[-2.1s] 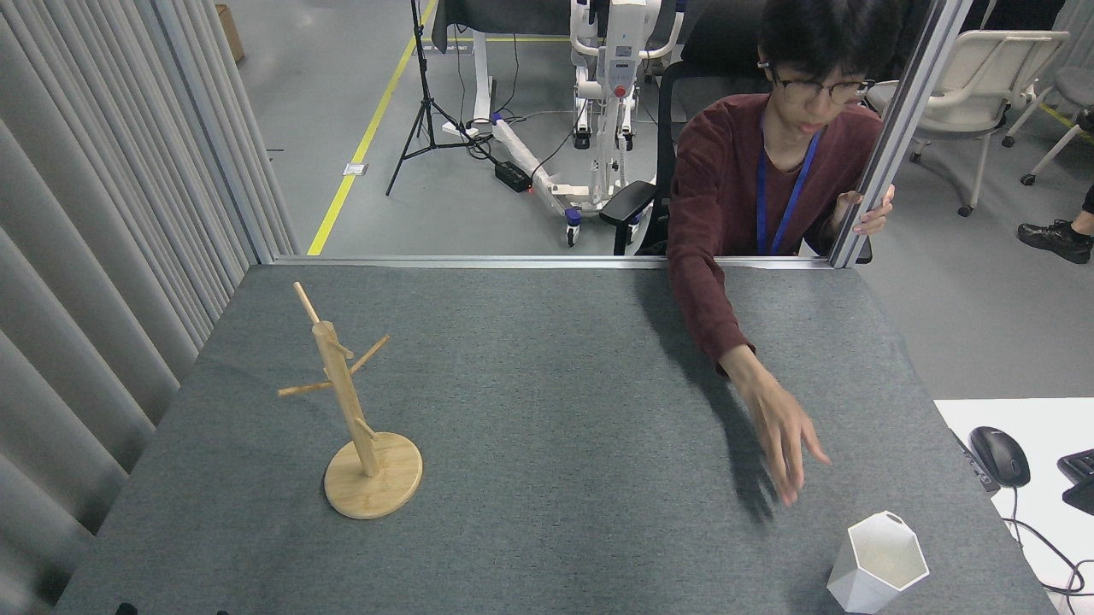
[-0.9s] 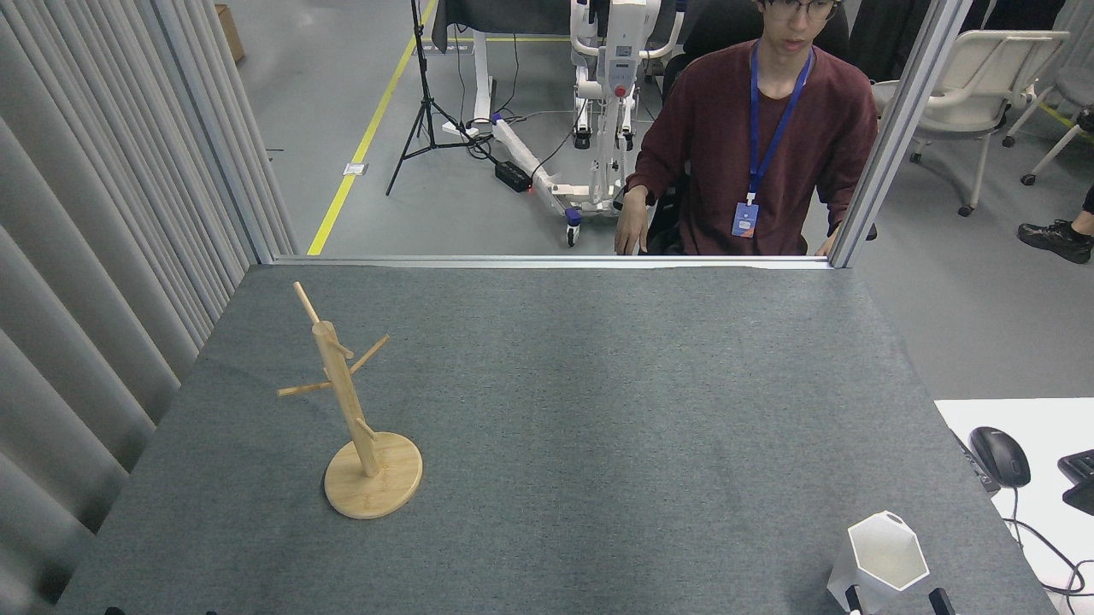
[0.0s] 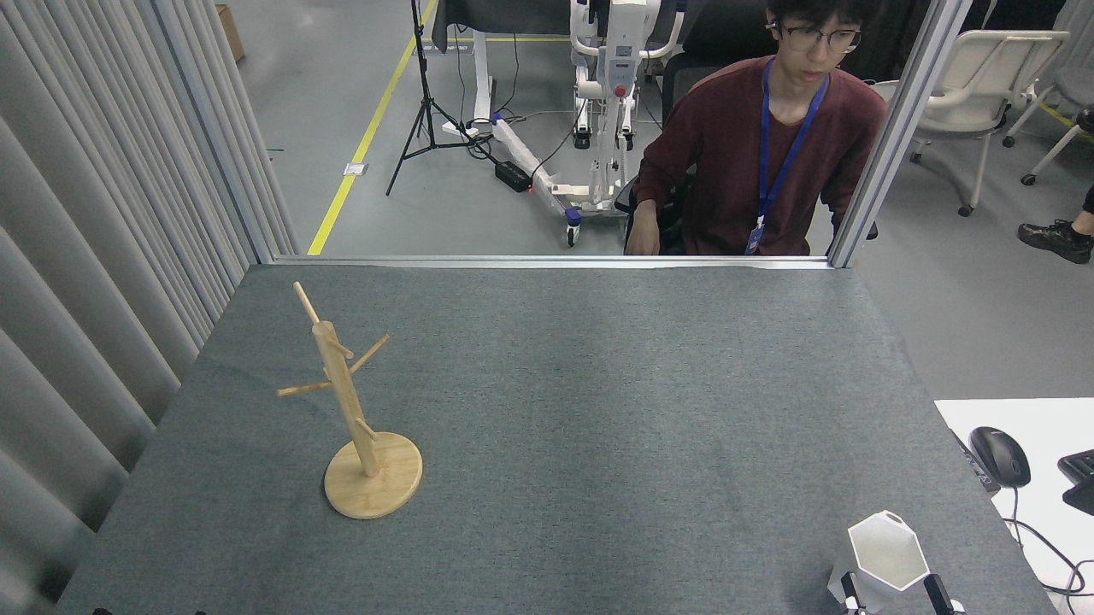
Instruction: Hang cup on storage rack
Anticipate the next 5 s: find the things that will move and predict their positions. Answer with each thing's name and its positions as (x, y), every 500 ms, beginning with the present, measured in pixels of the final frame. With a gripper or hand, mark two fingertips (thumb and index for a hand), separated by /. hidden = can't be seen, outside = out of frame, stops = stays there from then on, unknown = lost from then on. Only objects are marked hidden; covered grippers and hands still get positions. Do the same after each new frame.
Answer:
white hexagonal cup: (879, 562) (880, 554) (882, 552) (882, 547) (882, 538) (849, 439) (644, 458) (558, 492) (539, 513) (544, 515) (549, 525)
hand on the left: (658, 251)/(648, 266) (656, 251)/(646, 266) (656, 251)/(646, 266) (656, 251)/(646, 266) (656, 251)/(646, 266) (656, 251)/(646, 266) (659, 251)/(649, 266) (670, 251)/(662, 266) (674, 249)/(666, 264) (683, 243)/(668, 261) (677, 236)/(665, 257)
hand on the right: outside outside outside outside outside outside (740, 194)/(729, 209) (697, 52)/(679, 57) (672, 55)/(657, 49) (637, 93)/(622, 83) (613, 110)/(598, 101)
robot's left gripper: (111, 605)/(200, 608) (107, 606)/(197, 608) (98, 607)/(189, 608) (91, 608)/(183, 608) (97, 606)/(188, 607) (345, 485)/(416, 521) (477, 503)/(541, 554) (531, 496)/(593, 556) (538, 487)/(600, 547) (561, 491)/(587, 515) (568, 503)/(594, 530)
robot's right gripper: (922, 574)/(846, 575) (919, 560)/(845, 560) (932, 556)/(857, 557) (922, 545)/(851, 545) (901, 525)/(856, 525) (859, 424)/(811, 425) (649, 439)/(599, 457) (569, 473)/(519, 498) (549, 497)/(499, 524) (571, 498)/(488, 542) (571, 465)/(482, 516)

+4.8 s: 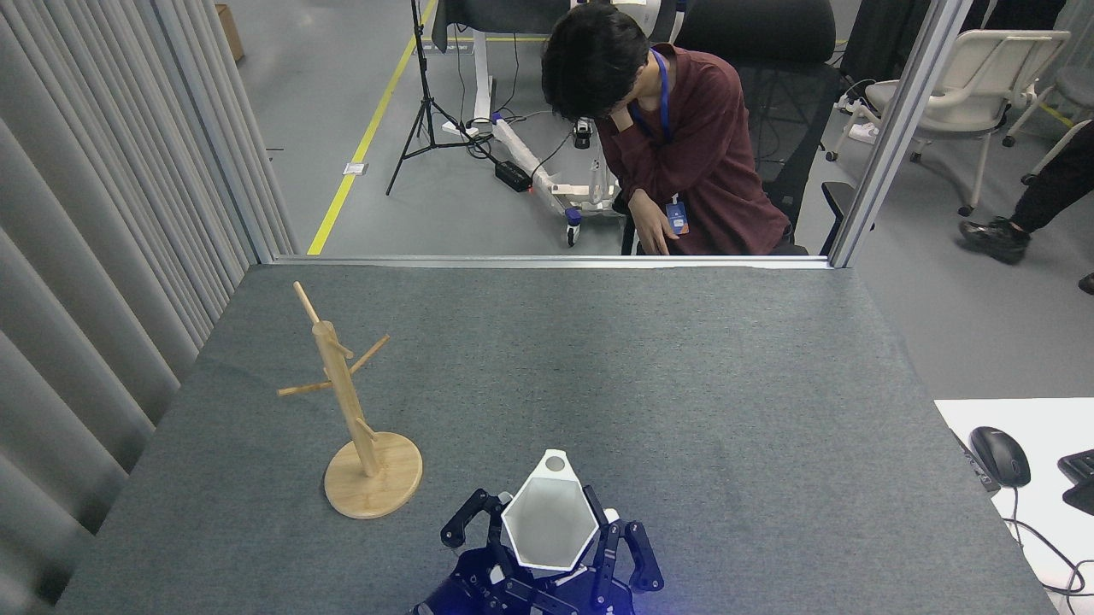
white hexagonal cup: (550, 516) (547, 538) (349, 493) (254, 449) (272, 428) (314, 419) (298, 422) stops
hand on the left: (679, 237)/(667, 258) (674, 234)/(663, 256) (645, 240)/(633, 258) (637, 245)/(625, 259) (645, 243)/(635, 258) (640, 241)/(630, 257) (617, 242)/(607, 258) (584, 235)/(572, 255) (572, 232)/(558, 252) (581, 234)/(565, 251) (580, 247)/(567, 261)
hand on the right: (619, 106)/(602, 97) (605, 116)/(591, 106) (616, 80)/(599, 70) (618, 51)/(601, 47) (595, 40)/(577, 41) (590, 33)/(571, 35) (657, 147)/(657, 155) (737, 235)/(749, 247) (765, 235)/(777, 247) (766, 237)/(776, 249) (728, 253)/(740, 262)
robot's left gripper: (567, 494)/(593, 519) (557, 512)/(584, 540) (320, 485)/(353, 499) (191, 425)/(229, 433) (274, 399)/(307, 413) (309, 392)/(339, 408) (288, 395)/(321, 411) (275, 396)/(307, 410) (279, 399)/(318, 418) (270, 382)/(339, 417) (264, 402)/(334, 437)
robot's right gripper: (573, 487)/(488, 532) (759, 400)/(680, 397) (897, 563)/(814, 568) (907, 578)/(823, 582) (905, 587)/(822, 590) (904, 589)/(821, 592) (903, 583)/(821, 587) (906, 581)/(823, 584) (905, 583)/(823, 586) stops

